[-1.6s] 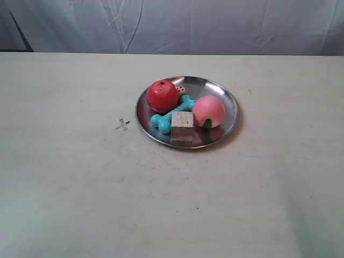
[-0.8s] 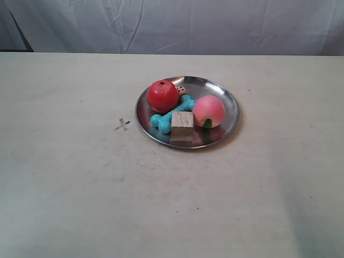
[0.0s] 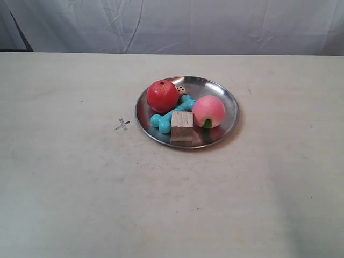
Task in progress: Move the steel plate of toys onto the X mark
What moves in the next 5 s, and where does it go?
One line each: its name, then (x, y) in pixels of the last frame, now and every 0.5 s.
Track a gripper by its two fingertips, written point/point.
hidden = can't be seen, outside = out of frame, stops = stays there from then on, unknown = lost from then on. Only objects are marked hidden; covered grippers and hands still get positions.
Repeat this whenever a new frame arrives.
round steel plate: (187, 112) (187, 112) (187, 112) (187, 112) (187, 112) (187, 112) (187, 112) (188, 112) (191, 110) (190, 104) (183, 105)
red toy fruit: (162, 96) (162, 96) (162, 96) (162, 96) (162, 96) (162, 96) (162, 96) (163, 96) (166, 94) (161, 93) (149, 100)
pink toy peach: (209, 111) (209, 111) (209, 111) (209, 111) (209, 111) (209, 111) (209, 111) (209, 111) (213, 110) (212, 110) (207, 119)
small wooden die: (180, 92) (180, 92) (180, 92) (180, 92) (180, 92) (180, 92) (180, 92) (181, 92) (183, 89) (179, 85) (169, 90)
robot's left gripper: outside outside outside (23, 17)/(23, 17) (117, 100)/(117, 100) (129, 98)/(137, 93) (129, 107)/(138, 103) (135, 115)/(144, 110) (148, 118)/(151, 116) (148, 112)/(150, 111) (134, 124)/(135, 123)
robot's right gripper: outside outside outside (336, 79)/(336, 79) (238, 116)/(238, 116) (239, 101)/(257, 107) (238, 116)/(255, 124) (230, 118)/(245, 128) (234, 125)/(236, 127) (235, 114)/(237, 115) (225, 125)/(227, 126)

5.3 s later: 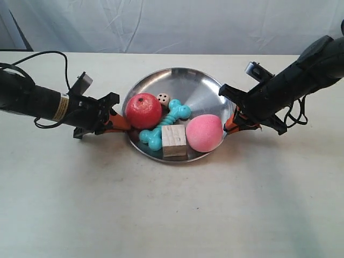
round steel plate: (178, 115) (145, 105) (130, 114) (118, 123) (116, 127) stops
red toy fruit: (144, 111) (110, 102) (95, 111) (85, 117) (89, 118) (86, 121) stops
pink toy peach: (204, 133) (173, 123) (157, 130) (146, 135) (146, 132) (144, 124) (150, 120) (154, 114) (151, 116) (149, 119) (149, 119)
turquoise toy bone: (165, 125) (133, 116) (118, 124) (107, 132) (107, 135) stops
wooden cube: (174, 140) (142, 131) (127, 139) (116, 145) stops
small wooden die: (163, 101) (131, 91) (117, 101) (107, 109) (110, 112) stops
robot's left gripper: (132, 128)/(134, 127) (96, 121)/(97, 120) (72, 134)/(73, 133) (70, 134)/(71, 133) (65, 137)/(73, 129) (54, 132)/(60, 125) (58, 103)/(58, 102) (39, 55)/(39, 55) (57, 64)/(57, 64) (85, 78)/(85, 78) (86, 75)/(87, 75)
robot's right gripper: (223, 129)/(225, 130) (192, 120)/(193, 121) (169, 134)/(170, 135) (168, 135)/(169, 136) (164, 134)/(172, 138) (173, 121)/(182, 124) (202, 83)/(202, 83) (233, 60)/(233, 60) (259, 111)/(259, 111) (290, 107)/(291, 107) outside

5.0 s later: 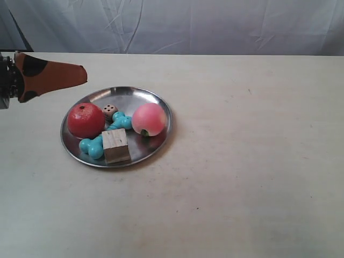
robot's left gripper: (86, 75)/(87, 75) (86, 75)/(87, 75) (86, 75)/(87, 75) (86, 72)/(86, 71) outside outside (0, 27)/(0, 27) outside outside outside outside

